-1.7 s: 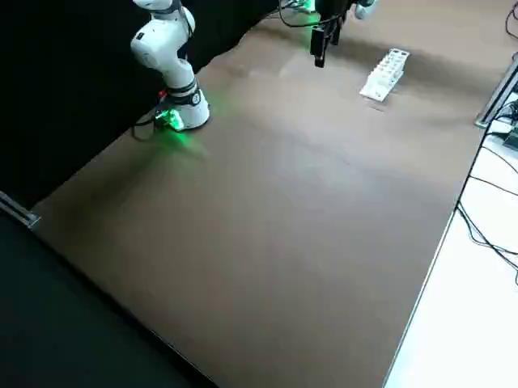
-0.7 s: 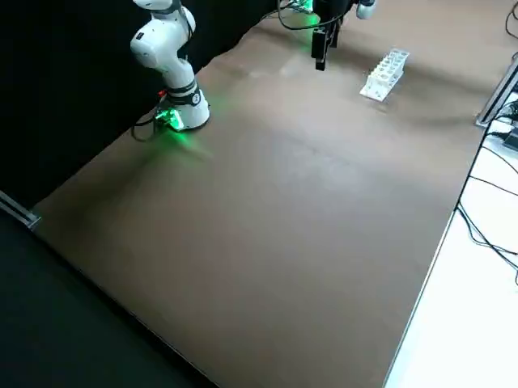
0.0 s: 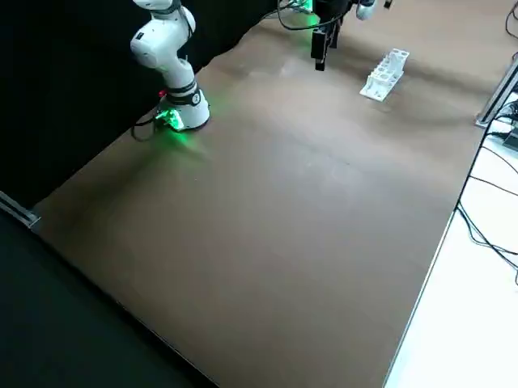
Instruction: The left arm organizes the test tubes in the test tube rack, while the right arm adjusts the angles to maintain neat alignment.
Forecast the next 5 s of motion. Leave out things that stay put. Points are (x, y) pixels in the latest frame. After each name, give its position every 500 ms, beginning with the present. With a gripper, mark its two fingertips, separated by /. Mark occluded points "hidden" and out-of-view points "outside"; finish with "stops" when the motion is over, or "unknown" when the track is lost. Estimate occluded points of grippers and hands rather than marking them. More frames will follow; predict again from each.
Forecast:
right gripper: (387, 7)/(392, 0) (388, 25)/(394, 17) (388, 44)/(397, 33) (386, 49)/(394, 40) (385, 52)/(392, 43) (384, 54)/(391, 45) (383, 56)/(389, 48) stops

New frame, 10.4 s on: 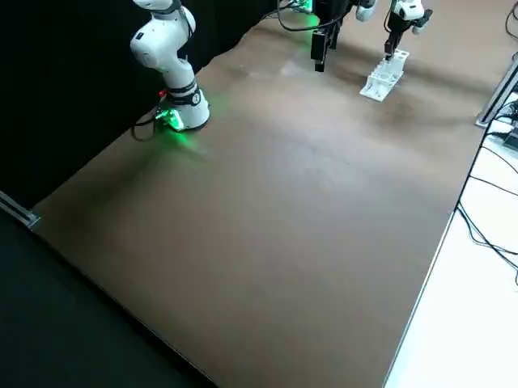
clear test tube: (388, 66) (388, 66) (388, 66) (388, 66) (388, 66) (388, 65) (390, 60) (392, 55) (395, 51) (400, 46) (405, 41)
right gripper: (387, 60)/(391, 55) (388, 59)/(392, 55) (388, 59)/(392, 55) (389, 58)/(392, 56) (389, 58)/(392, 56) (390, 57)/(392, 54) (392, 52)/(394, 49) (393, 47)/(396, 44) (396, 42)/(399, 39) (401, 37)/(404, 34) (407, 32)/(409, 29)

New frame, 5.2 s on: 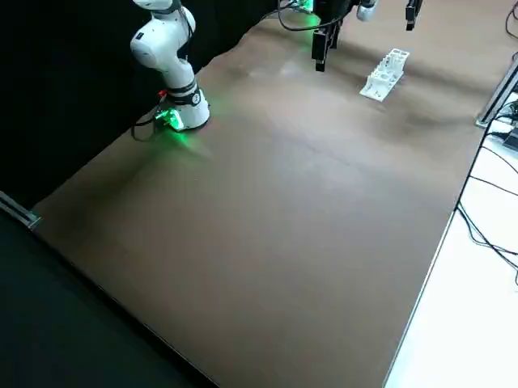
clear test tube: (407, 39) (405, 42) (403, 45) (401, 49) (399, 53) (397, 57) (397, 60) stops
left gripper: (320, 70)/(333, 47) (320, 70)/(333, 47) (320, 70)/(333, 47) (320, 70)/(333, 47) (320, 70)/(333, 47) (320, 70)/(333, 47) (320, 70)/(333, 47) (324, 65)/(336, 45) (333, 55)/(342, 40) (343, 44)/(349, 35) (367, 37)/(370, 30)
right gripper: (409, 30)/(411, 27) (407, 33)/(409, 31) (404, 37)/(407, 34) (402, 40)/(405, 38) (401, 44)/(403, 42) (399, 49)/(401, 46) (398, 51)/(401, 48) (397, 52)/(401, 48) outside outside outside

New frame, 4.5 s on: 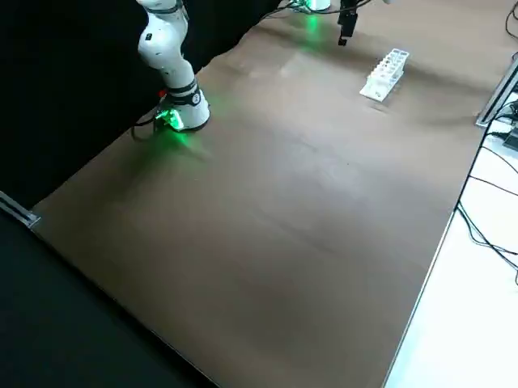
left gripper: (342, 44)/(348, 36) (365, 37)/(369, 31) (389, 30)/(389, 25) (399, 33)/(398, 29) (401, 42)/(398, 39) (402, 52)/(398, 49) (402, 52)/(398, 49) (402, 50)/(399, 48) (402, 49)/(399, 47) (398, 49)/(397, 46) (393, 49)/(395, 46)

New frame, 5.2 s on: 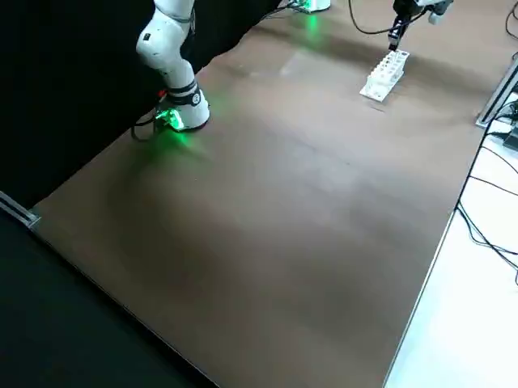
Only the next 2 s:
left gripper: (392, 49)/(394, 45) (363, 56)/(367, 51) (343, 58)/(350, 47) (325, 59)/(337, 41) (314, 60)/(329, 38)

